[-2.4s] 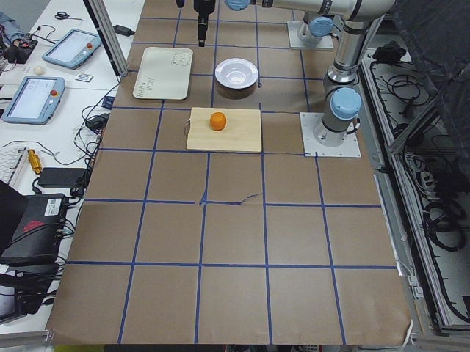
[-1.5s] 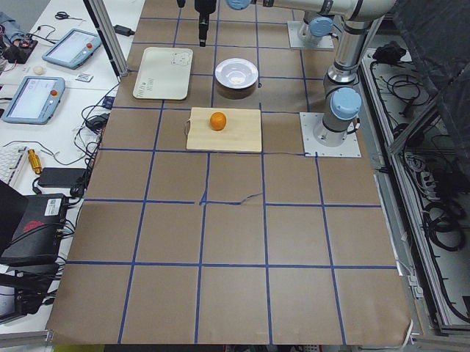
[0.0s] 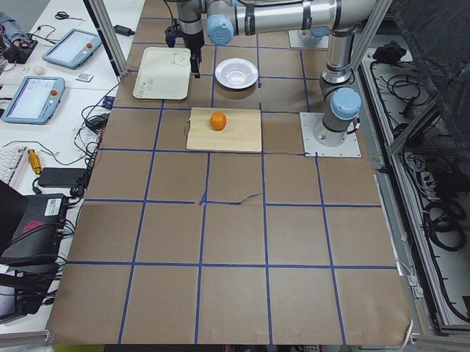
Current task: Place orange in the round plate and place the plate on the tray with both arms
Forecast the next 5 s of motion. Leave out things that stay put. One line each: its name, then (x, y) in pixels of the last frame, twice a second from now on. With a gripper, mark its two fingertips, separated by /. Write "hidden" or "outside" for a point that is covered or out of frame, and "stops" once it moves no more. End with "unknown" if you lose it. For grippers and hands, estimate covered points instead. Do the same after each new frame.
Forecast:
orange: (218, 121) (218, 121) (218, 121) (217, 120) (211, 114) (200, 91) (216, 73) (231, 61) (235, 66) (238, 71) (238, 71)
robot's left gripper: (198, 79)/(200, 64) (205, 117)/(207, 102) (212, 128)/(214, 114) (214, 129)/(217, 116) (209, 123)/(211, 113) (197, 102)/(198, 91) (210, 72)/(209, 63) (233, 68)/(232, 60) (238, 76)/(237, 68) (229, 68)/(228, 56) (215, 55)/(216, 41)

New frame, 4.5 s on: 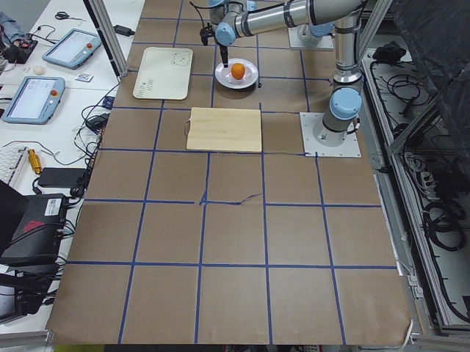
robot's left gripper: (229, 68)/(228, 56) (215, 55)/(216, 41) (216, 52)/(217, 37) (215, 55)/(216, 39) (215, 54)/(215, 38) (216, 54)/(216, 38) (219, 57)/(219, 41) stops
robot's right gripper: outside outside (224, 4)/outside (226, 27)/(227, 25) (226, 38)/(227, 39) (227, 47)/(228, 49) (228, 51)/(229, 55) (230, 58)/(230, 61) (231, 62)/(231, 64) stops

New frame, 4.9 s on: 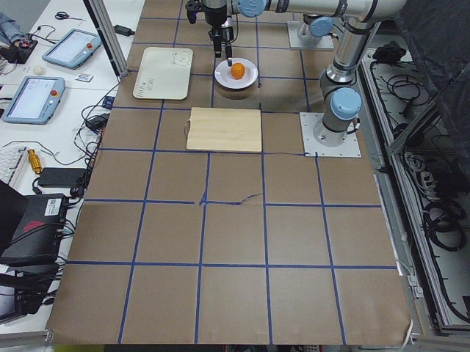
orange: (238, 71) (229, 67) (219, 63) (207, 54) (192, 58) (177, 62) (174, 64) (173, 66) stops
round white plate: (236, 73) (233, 70) (226, 66) (206, 58) (188, 59) (171, 61) (168, 63) (167, 65) stops
robot's right gripper: (232, 65)/(231, 66) (230, 64)/(230, 65) (223, 60)/(223, 60) (204, 50)/(204, 50) (183, 48)/(183, 48) (172, 53)/(172, 53) (171, 58)/(171, 58) (168, 57)/(169, 57) (168, 58)/(168, 58) (165, 52)/(169, 51) (169, 32)/(174, 29)

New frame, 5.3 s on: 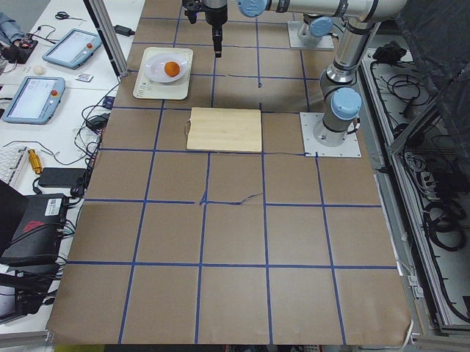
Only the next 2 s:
robot's right gripper: (185, 17)/(190, 12) (219, 6)/outside outside outside outside

